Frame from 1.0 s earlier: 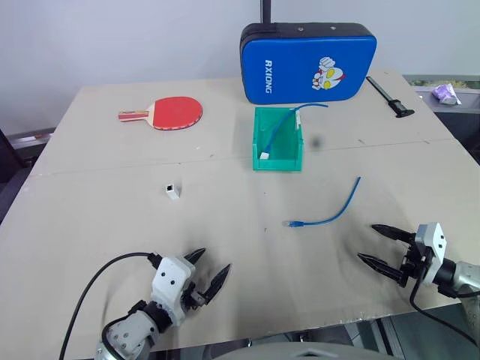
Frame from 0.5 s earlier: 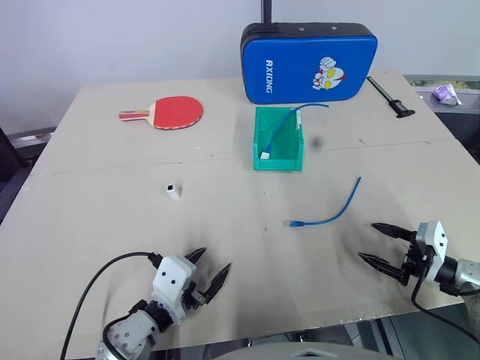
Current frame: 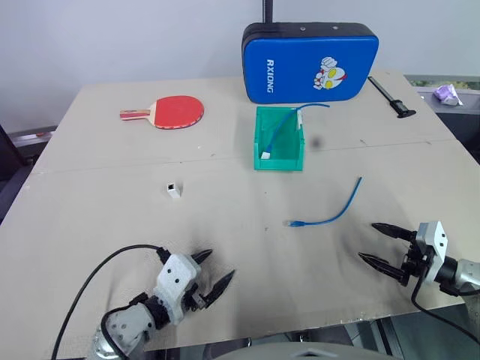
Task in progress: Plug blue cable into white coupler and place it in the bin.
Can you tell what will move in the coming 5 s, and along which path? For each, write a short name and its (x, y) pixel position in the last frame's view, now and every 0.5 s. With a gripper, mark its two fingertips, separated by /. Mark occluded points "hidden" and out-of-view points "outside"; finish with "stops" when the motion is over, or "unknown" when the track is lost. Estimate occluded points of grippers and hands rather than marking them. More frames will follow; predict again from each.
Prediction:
blue network cable: (331, 213) (331, 213) (331, 213) (331, 213) (341, 189) (343, 184) (346, 183) (346, 176) (344, 163) (343, 150) (340, 138)
white coupler: (173, 191) (173, 191) (173, 191) (173, 191) (173, 191) (173, 191) (173, 191) (173, 191) (173, 191) (173, 191) (195, 190)
left gripper: (213, 250)/(235, 269) (271, 208)/(279, 237) (284, 213)/(289, 231) (292, 220)/(293, 225) (312, 206)/(313, 211) (318, 203)/(320, 207) (319, 202)/(323, 207) (289, 197)/(304, 205) (232, 192)/(256, 194) (175, 188)/(207, 184) (183, 185)/(204, 181)
right gripper: (358, 253)/(371, 224) (366, 280)/(375, 240) (366, 272)/(379, 234) (364, 268)/(380, 232) (323, 215)/(333, 199) (314, 196)/(319, 188) (314, 192)/(318, 187) (311, 187)/(314, 184) (304, 181)/(308, 176) (297, 174)/(301, 169) (290, 165)/(296, 159)

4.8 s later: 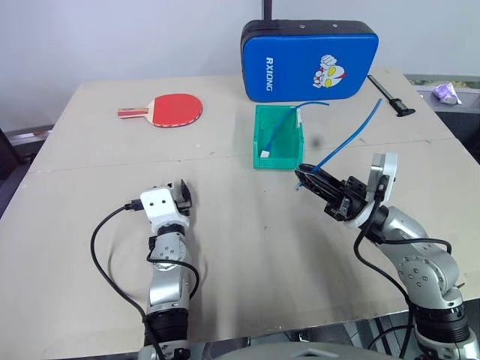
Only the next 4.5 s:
blue network cable: (342, 146) (338, 126) (326, 108) (319, 106) (311, 108) (298, 119) (291, 127) (289, 119) (287, 102) (282, 109)
white coupler: (173, 191) (228, 188) (261, 171) (263, 166) (265, 165) (268, 175) (268, 184) (270, 175) (270, 150) (267, 149)
left gripper: (157, 186)/(182, 179) (222, 182)/(237, 182) (260, 164)/(271, 168) (263, 159)/(275, 165) (266, 158)/(277, 165) (267, 168)/(277, 175) (266, 176)/(278, 184) (250, 174)/(266, 185) (223, 159)/(242, 176) (215, 152)/(235, 169)
right gripper: (294, 171)/(299, 165) (285, 157)/(291, 151) (270, 145)/(276, 138) (265, 146)/(271, 139) (263, 150)/(268, 143) (262, 164)/(267, 158) (259, 174)/(265, 167) (261, 160)/(266, 154) (264, 129)/(268, 124) (260, 118)/(265, 115)

